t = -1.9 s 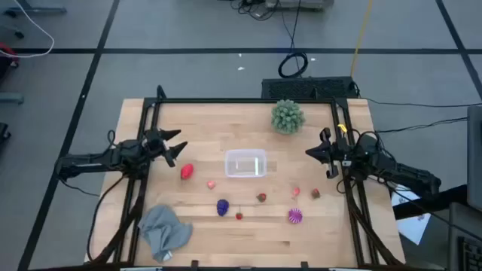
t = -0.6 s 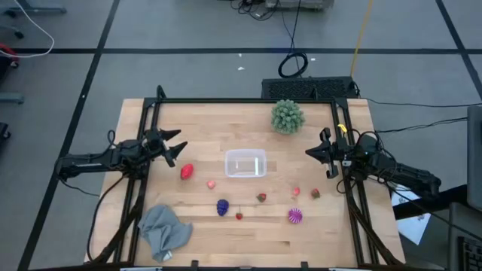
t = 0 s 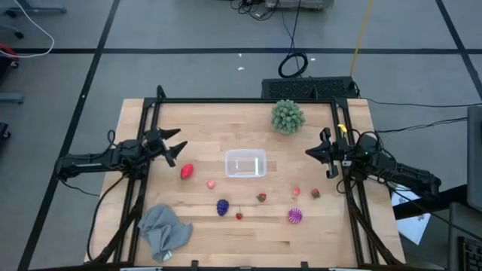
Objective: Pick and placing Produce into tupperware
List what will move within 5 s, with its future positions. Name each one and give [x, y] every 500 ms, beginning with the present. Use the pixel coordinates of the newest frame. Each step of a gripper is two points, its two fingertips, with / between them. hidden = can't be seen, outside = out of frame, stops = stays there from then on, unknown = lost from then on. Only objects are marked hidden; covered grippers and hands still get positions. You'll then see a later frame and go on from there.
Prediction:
robot's left gripper: [181, 130]/[188, 142] [181, 129]/[188, 142] [180, 127]/[185, 137] [161, 117]/[160, 132] [158, 96]/[170, 109] [167, 105]/[181, 116] [178, 116]/[191, 127] [185, 117]/[197, 131] [189, 125]/[200, 138] [182, 152]/[194, 163] [182, 157]/[194, 168]
robot's right gripper: [305, 153]/[305, 153] [306, 152]/[306, 152] [322, 146]/[322, 146] [351, 136]/[351, 136] [317, 117]/[317, 117] [314, 132]/[314, 132] [308, 134]/[308, 134] [305, 131]/[305, 131] stops

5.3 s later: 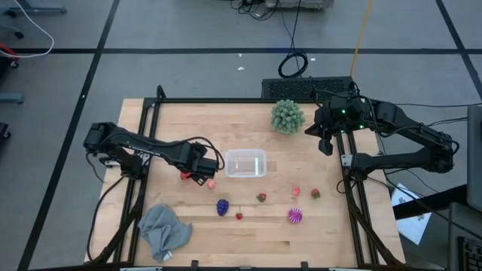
large red strawberry: [187, 172] hidden hidden hidden hidden hidden hidden hidden [236, 154] [242, 157] [242, 161]
robot's left gripper: [183, 160]/[195, 171] [181, 167]/[193, 176] [183, 167]/[195, 176] [187, 166]/[199, 175] [187, 166]/[199, 175] [189, 168]/[197, 174] [189, 168]/[198, 174] [204, 160]/[212, 167] [234, 149]/[240, 158] [238, 154]/[244, 163] [238, 157]/[244, 167]

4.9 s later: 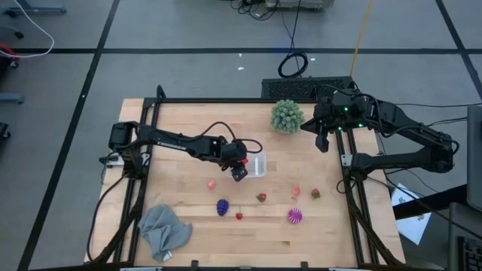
robot's left gripper: [238, 157]/[244, 166] [239, 158]/[244, 168] [239, 158]/[245, 166] [239, 158]/[245, 167] [240, 155]/[247, 166] [219, 156]/[225, 170] [205, 169]/[212, 182] [204, 173]/[211, 186] [206, 172]/[212, 185] [206, 174]/[213, 187] [208, 178]/[215, 189]

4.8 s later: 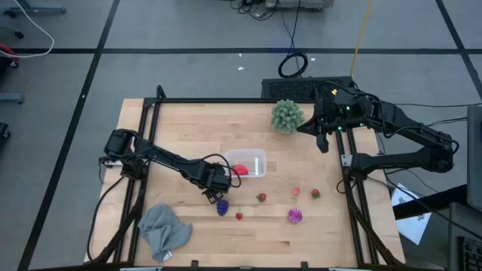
robot's left gripper: [205, 177]/[212, 189] [210, 179]/[215, 188] [210, 182]/[214, 188] [205, 179]/[208, 185] [228, 151]/[230, 158] [250, 143]/[252, 149] [253, 157]/[255, 163] [253, 161]/[255, 167] [253, 159]/[255, 165] [254, 156]/[257, 165] [249, 140]/[252, 150]
robot's right gripper: [298, 129]/[298, 129] [297, 127]/[297, 127] [297, 127]/[297, 127] [297, 127]/[297, 127] [297, 127]/[297, 127] [305, 126]/[305, 126] stops

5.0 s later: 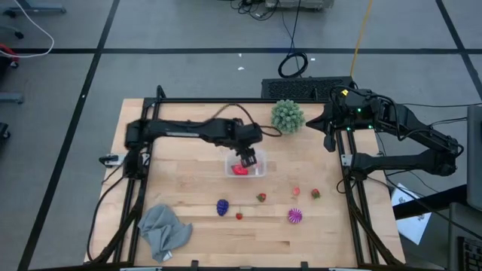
robot's left gripper: [249, 140]/[252, 150] [227, 165]/[234, 172] [235, 183]/[239, 189] [242, 182]/[247, 188] [220, 191]/[227, 193] [219, 192]/[226, 195] [219, 194]/[226, 197] [215, 199]/[227, 201] [218, 201]/[231, 205] [217, 202]/[229, 206] [217, 205]/[228, 209]

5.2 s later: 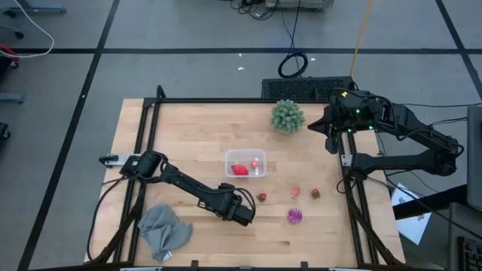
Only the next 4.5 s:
robot's left gripper: [217, 205]/[228, 209] [216, 207]/[227, 211] [219, 200]/[231, 203] [242, 165]/[253, 169] [252, 148]/[262, 153] [252, 158]/[262, 163] stops

